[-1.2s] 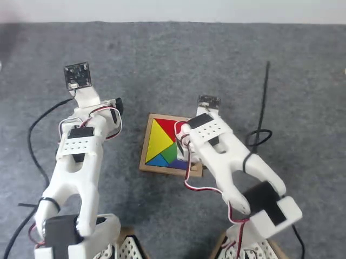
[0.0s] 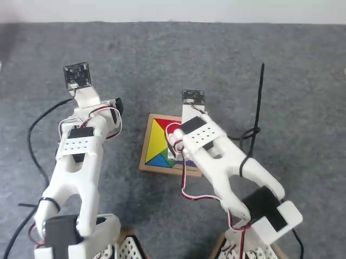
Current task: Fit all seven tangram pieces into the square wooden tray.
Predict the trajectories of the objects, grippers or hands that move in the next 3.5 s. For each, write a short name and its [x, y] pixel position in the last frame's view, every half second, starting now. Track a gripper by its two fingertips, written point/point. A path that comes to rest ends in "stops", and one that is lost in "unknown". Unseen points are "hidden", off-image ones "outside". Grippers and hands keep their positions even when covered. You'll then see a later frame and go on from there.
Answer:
left gripper: [97, 122]/[115, 117] [97, 122]/[115, 117] [97, 122]/[115, 117] [124, 115]/[140, 115] [138, 121]/[153, 123] [117, 150]/[132, 149] [88, 170]/[104, 165] [88, 170]/[104, 165]
right gripper: [188, 146]/[184, 145] [193, 141]/[189, 141] [198, 137]/[194, 136] [233, 165]/[229, 164] [258, 183]/[254, 182] [269, 188]/[265, 186] [276, 193]/[272, 190] [276, 193]/[272, 190]

